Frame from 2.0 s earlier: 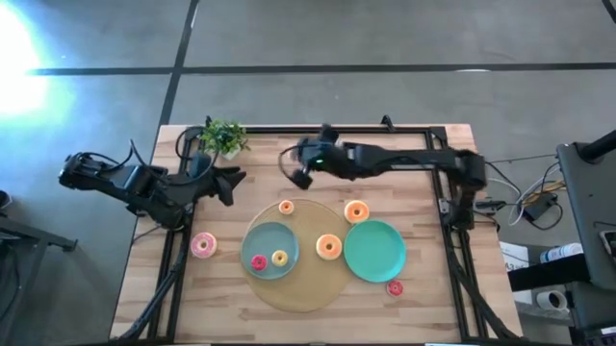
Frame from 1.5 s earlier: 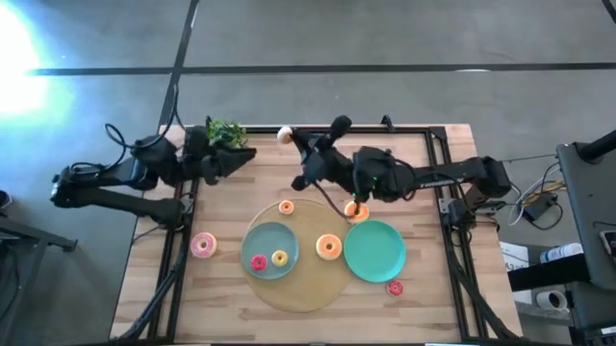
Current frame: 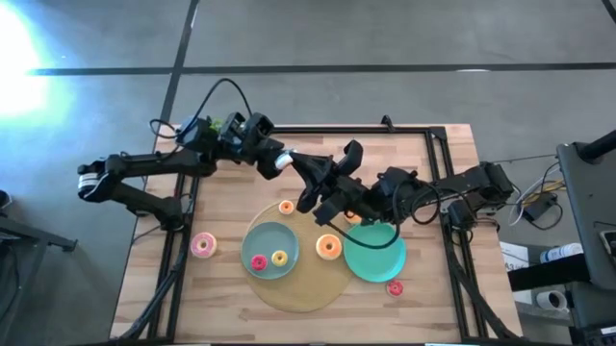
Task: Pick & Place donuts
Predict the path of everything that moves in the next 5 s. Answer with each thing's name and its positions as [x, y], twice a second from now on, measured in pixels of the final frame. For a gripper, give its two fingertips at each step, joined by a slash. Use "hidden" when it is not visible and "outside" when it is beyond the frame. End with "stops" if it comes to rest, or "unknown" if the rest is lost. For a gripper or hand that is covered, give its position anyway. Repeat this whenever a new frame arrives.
small blue donut: [284, 161] [283, 156] [283, 151] [285, 149] [289, 147] [292, 153] [279, 195] [259, 233] [257, 238] [256, 244] [255, 247]
robot's left gripper: [290, 152]/[284, 145] [290, 153]/[283, 146] [289, 151]/[283, 145] [287, 144]/[287, 144] [288, 147]/[288, 147] [294, 141]/[294, 141] [274, 194]/[274, 194] [256, 238]/[256, 238] [253, 242]/[253, 242] stops
robot's right gripper: [290, 156]/[291, 156] [289, 148]/[290, 148] [289, 144]/[289, 144] [293, 139]/[293, 138] [290, 150]/[299, 139] [304, 171]/[316, 157] [342, 165]/[355, 155] [331, 172]/[343, 162] [326, 173]/[338, 164] [325, 169]/[337, 161] [326, 165]/[337, 156]

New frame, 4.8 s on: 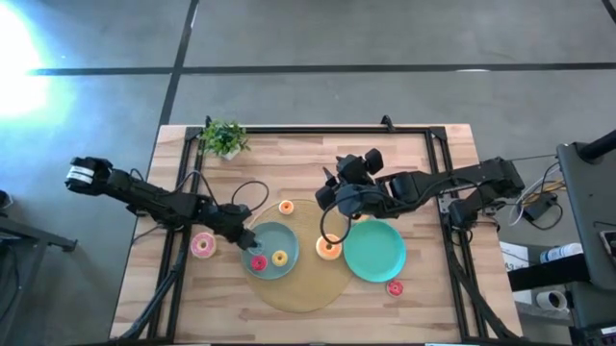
small white-iced donut with tan underside: [286, 207] [286, 207] [286, 207] [286, 207] [286, 207] [285, 208] [285, 209] [285, 209] [287, 207] [294, 198] [294, 188]
robot's left gripper: [256, 244]/[258, 246] [251, 238]/[254, 241] [271, 208]/[273, 213] [283, 203]/[286, 206] [285, 202]/[288, 205] [281, 201]/[285, 204] [280, 202]/[283, 205] [282, 202]/[285, 206] [284, 204]/[285, 204] [297, 192]/[297, 192] [296, 185]/[296, 185]
robot's right gripper: [325, 167]/[337, 158] [322, 169]/[332, 159] [322, 167]/[332, 159] [344, 170]/[356, 163] [348, 165]/[357, 154] [345, 162]/[355, 152] [343, 160]/[354, 151] [340, 159]/[351, 150] [340, 159]/[351, 151] [339, 162]/[349, 152] [312, 181]/[313, 166]

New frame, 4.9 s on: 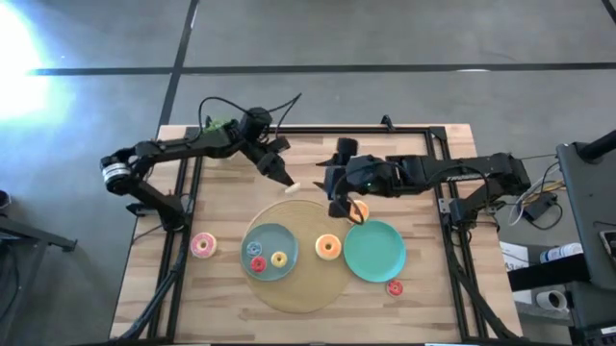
small white-iced donut with tan underside: [293, 188] [299, 186] [305, 183] [310, 183] [312, 185] [316, 189] [309, 202] [293, 219] hidden hidden hidden
robot's left gripper: [294, 186]/[294, 186] [304, 174]/[304, 174] [309, 175]/[309, 175] [312, 181]/[312, 181] [312, 183]/[312, 183] [316, 183]/[316, 183] [298, 177]/[299, 181] [264, 169]/[266, 174] [249, 176]/[251, 181] stops
robot's right gripper: [315, 180]/[317, 165] [311, 186]/[311, 170] [318, 186]/[318, 172] [316, 187]/[316, 172] [316, 187]/[316, 180] [320, 190]/[320, 189] [320, 188]/[320, 187] [293, 216]/[293, 216] [287, 238]/[288, 237] [285, 239]/[286, 238] [283, 237]/[289, 233]

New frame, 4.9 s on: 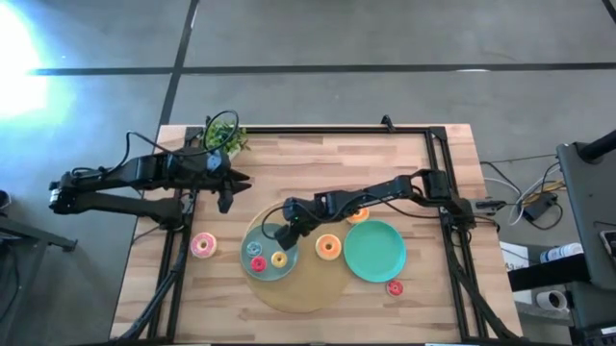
small red donut: [395, 287] [395, 287] [395, 287] [395, 287] [395, 287] hidden hidden [374, 297] hidden [299, 196] hidden
robot's left gripper: [249, 178]/[250, 184] [249, 178]/[250, 184] [249, 178]/[250, 184] [249, 178]/[251, 184] [249, 179]/[251, 184] [249, 179]/[251, 185] [249, 179]/[251, 185] [249, 179]/[251, 184] [256, 188]/[257, 193] [278, 195]/[279, 200] [286, 176]/[290, 178]
robot's right gripper: [283, 238]/[288, 233] [286, 242]/[291, 239] [297, 256]/[299, 251] [347, 215]/[352, 209] [380, 247]/[386, 242] [401, 286]/[409, 283] [396, 289]/[403, 286] [392, 296]/[393, 296] [337, 255]/[337, 255] [309, 207]/[310, 207] [304, 186]/[304, 186]

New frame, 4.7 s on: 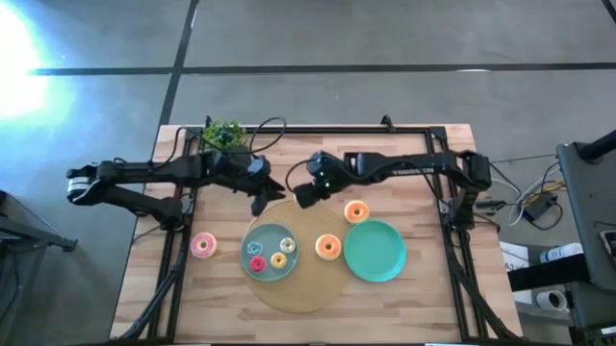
small red donut: [299, 196] hidden hidden hidden hidden hidden [263, 228] [267, 235] [268, 237] [263, 235] [262, 235]
robot's left gripper: [285, 189]/[285, 194] [292, 177]/[296, 179] [292, 179]/[297, 181] [292, 178]/[296, 181] [296, 180]/[300, 182] [298, 181]/[298, 181] [269, 216]/[269, 216] [267, 238]/[267, 238] [266, 239]/[268, 241] [260, 234]/[263, 237] [252, 212]/[255, 217]
robot's right gripper: [304, 198]/[304, 198] [302, 185]/[303, 185] [302, 183]/[302, 183] [301, 182]/[302, 182] [301, 182]/[301, 182] [299, 183]/[304, 181] [314, 196]/[321, 189] [313, 196]/[319, 190] [313, 196]/[320, 190] [313, 198]/[320, 191] [350, 214]/[355, 207]

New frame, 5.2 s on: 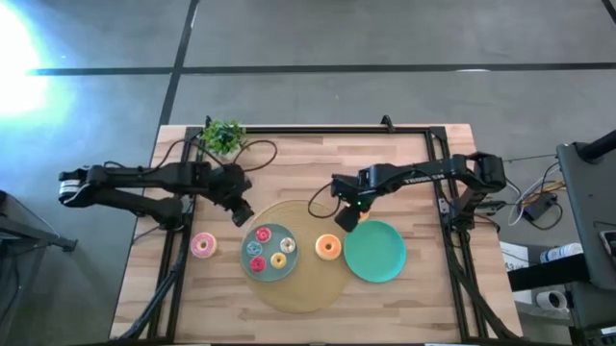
large pink sprinkled donut: [203, 245] [203, 245] [203, 245] [203, 245] [203, 245] [203, 245] [203, 245] hidden [238, 221] [255, 199] [278, 202]
robot's left gripper: [250, 208]/[253, 213] [208, 221]/[211, 227] [209, 227]/[215, 229] [203, 244]/[210, 246] [208, 247]/[214, 250] [206, 247]/[214, 250] [206, 249]/[217, 253] [217, 247]/[220, 249] [243, 228]/[243, 228] [255, 202]/[255, 202] [276, 205]/[276, 205]
robot's right gripper: [349, 217]/[354, 211] [333, 211]/[337, 205] [333, 210]/[336, 205] [332, 206]/[336, 201] [332, 205]/[336, 200] [331, 205]/[334, 200] [331, 205]/[334, 200] [330, 204]/[333, 199] [320, 202]/[322, 199] [304, 186]/[305, 185] [296, 188]/[299, 187]

